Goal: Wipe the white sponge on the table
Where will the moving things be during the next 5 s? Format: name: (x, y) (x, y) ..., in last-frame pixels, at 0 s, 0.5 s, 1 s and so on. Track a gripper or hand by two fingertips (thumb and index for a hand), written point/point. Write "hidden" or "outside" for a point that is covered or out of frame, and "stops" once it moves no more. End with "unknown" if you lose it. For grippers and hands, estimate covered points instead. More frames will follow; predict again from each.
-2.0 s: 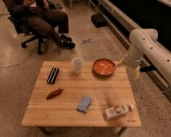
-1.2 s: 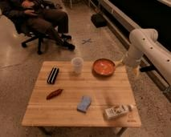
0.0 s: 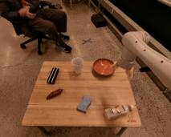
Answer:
human hand on the left: (29, 7)/(35, 15) (30, 11)/(37, 13) stops
robot's right gripper: (126, 80)/(108, 72) (116, 84)/(98, 77) (108, 90)/(90, 84) (102, 95)/(85, 89) (98, 98)/(81, 93) (97, 99)/(80, 94) (97, 99)/(80, 95) stops

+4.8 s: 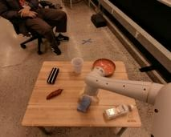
robot's right gripper: (96, 99)/(79, 96) (96, 99)/(79, 96) (96, 99)/(79, 96) (96, 99)/(79, 96) (94, 98)/(81, 96) (94, 98)/(82, 96) (93, 97)/(81, 95) (91, 97)/(85, 95) (91, 95)/(80, 93) (90, 93)/(77, 92) (92, 95)/(77, 94)

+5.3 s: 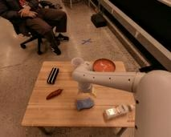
blue sponge: (85, 104) (85, 104) (84, 104) (84, 106) (83, 111) (83, 112) (82, 112) (79, 111) (81, 112) (83, 113) (83, 113)
robot's right gripper: (93, 97)/(77, 97) (92, 101)/(76, 100) (94, 105)/(80, 99) (94, 106)/(80, 98) (93, 104)/(79, 97) (92, 108)/(77, 100) (90, 111)/(76, 103) (87, 107)/(75, 100) (85, 102)/(75, 96) (84, 98)/(74, 94) (86, 104)/(68, 101)

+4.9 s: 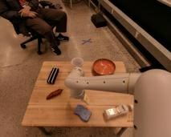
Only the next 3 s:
blue sponge: (83, 113) (83, 113) (83, 113) (82, 112) (83, 107) (85, 102) (85, 100)
robot's right gripper: (86, 103)/(69, 99) (85, 107)/(67, 107) (86, 107)/(70, 109) (81, 108)/(75, 109) (79, 101)/(77, 101) (80, 97)/(78, 97) (81, 95)/(79, 95)

